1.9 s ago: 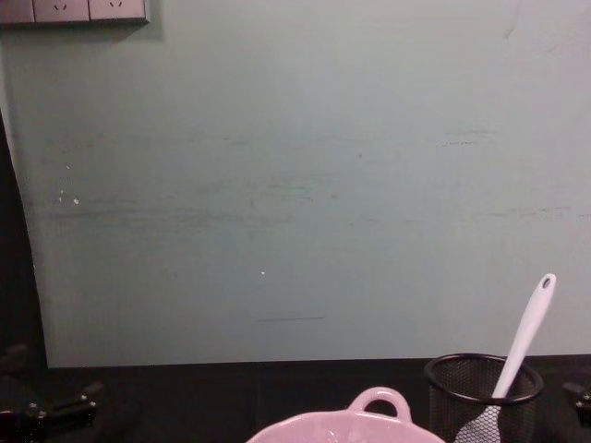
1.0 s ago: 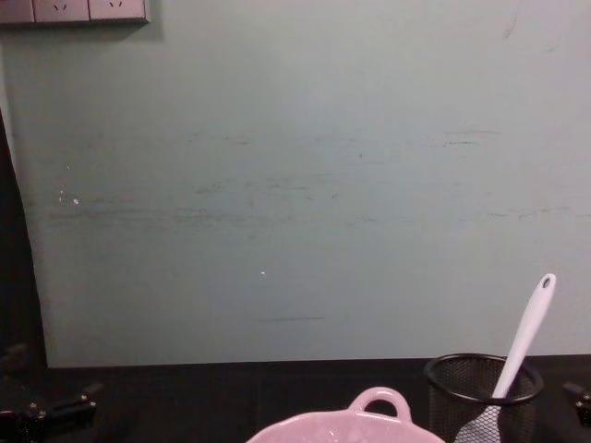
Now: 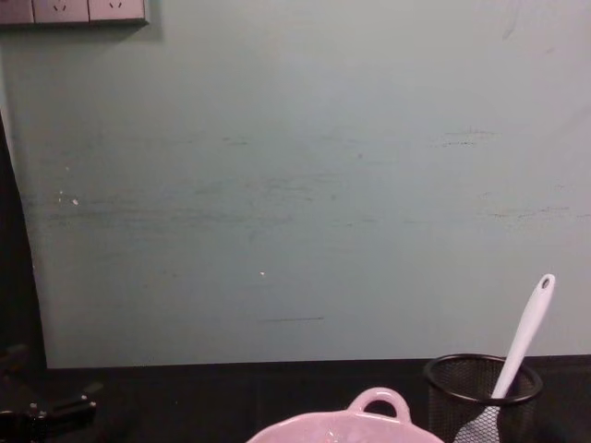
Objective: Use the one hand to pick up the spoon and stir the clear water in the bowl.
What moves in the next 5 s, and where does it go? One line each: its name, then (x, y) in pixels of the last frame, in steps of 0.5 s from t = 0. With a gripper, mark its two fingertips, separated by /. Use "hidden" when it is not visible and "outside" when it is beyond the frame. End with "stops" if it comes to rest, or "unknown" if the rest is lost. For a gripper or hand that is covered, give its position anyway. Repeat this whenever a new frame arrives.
white silicone spatula: (502, 388) (502, 388) (502, 388) (502, 388) (500, 382) (495, 342) (491, 281) (476, 240) (419, 275) (361, 311) (324, 357)
robot's right gripper: outside (567, 327)/outside (514, 285)/(556, 325) (528, 278)/(553, 305) (543, 289)/(548, 296) (547, 244)/(553, 247) (514, 138)/(521, 139) (505, 116)/(511, 117) (508, 119)/(514, 120) (376, 186)/(382, 186) (329, 271)/(335, 269)

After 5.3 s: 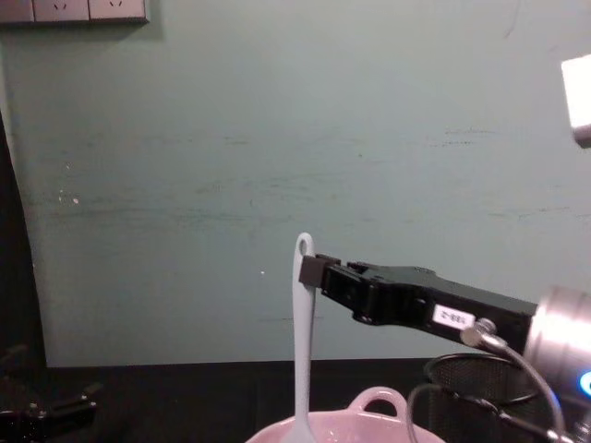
white silicone spatula: (302, 384) (355, 365) (368, 383) (323, 387) (321, 370) (369, 366) (359, 386) (310, 385) (347, 368) (358, 377) (356, 384)
robot's right gripper: (308, 266)/(315, 265) (357, 251)/(364, 250) (380, 262)/(387, 260) (317, 264)/(325, 262) (312, 247)/(318, 246) (386, 252)/(392, 250) (362, 274)/(369, 272) (304, 263)/(312, 262) (354, 253)/(361, 253) (382, 258)/(389, 257) (309, 271)/(316, 270)

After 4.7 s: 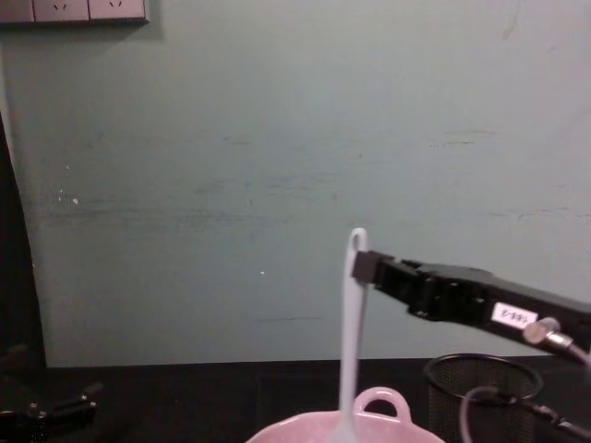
white silicone spatula: (348, 387) (362, 382) (376, 377) (390, 372) (328, 387) (311, 374) (371, 364) (354, 384) (295, 377) (358, 365) (378, 378)
robot's right gripper: (360, 262)/(367, 262) (303, 264)/(310, 264) (355, 251)/(361, 251) (403, 258)/(409, 258) (349, 270)/(356, 270) (309, 261)/(316, 261) (388, 252)/(395, 252) (354, 262)/(360, 261) (302, 255)/(309, 255) (369, 256)/(376, 257) (391, 261)/(398, 261)

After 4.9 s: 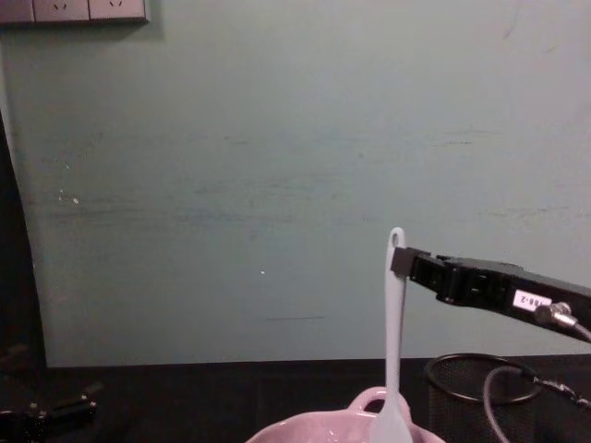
white silicone spatula: (392, 372) (318, 402) (311, 387) (357, 357) (394, 278) (437, 208) (474, 257) (482, 321) (488, 350) (496, 368) (496, 379)
robot's right gripper: (399, 258)/(405, 258) (329, 277)/(336, 276) (295, 260)/(302, 259) (374, 258)/(381, 258) (401, 175)/(408, 174) (448, 85)/(456, 86) (490, 144)/(497, 144) (501, 213)/(508, 214) (514, 244)/(521, 247) (528, 266)/(534, 270) (535, 283)/(540, 287)

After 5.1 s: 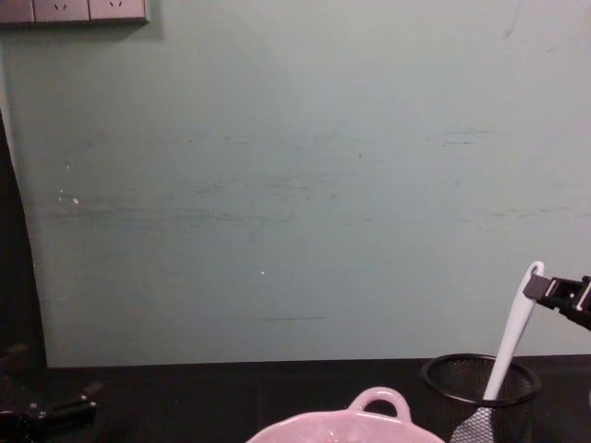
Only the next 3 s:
white silicone spatula: (496, 380) (509, 379) (518, 377) stops
robot's right gripper: (533, 285)/(539, 289) (548, 283)/(553, 287) (556, 277)/(562, 281) (553, 266)/(572, 280) outside outside (553, 359)/outside

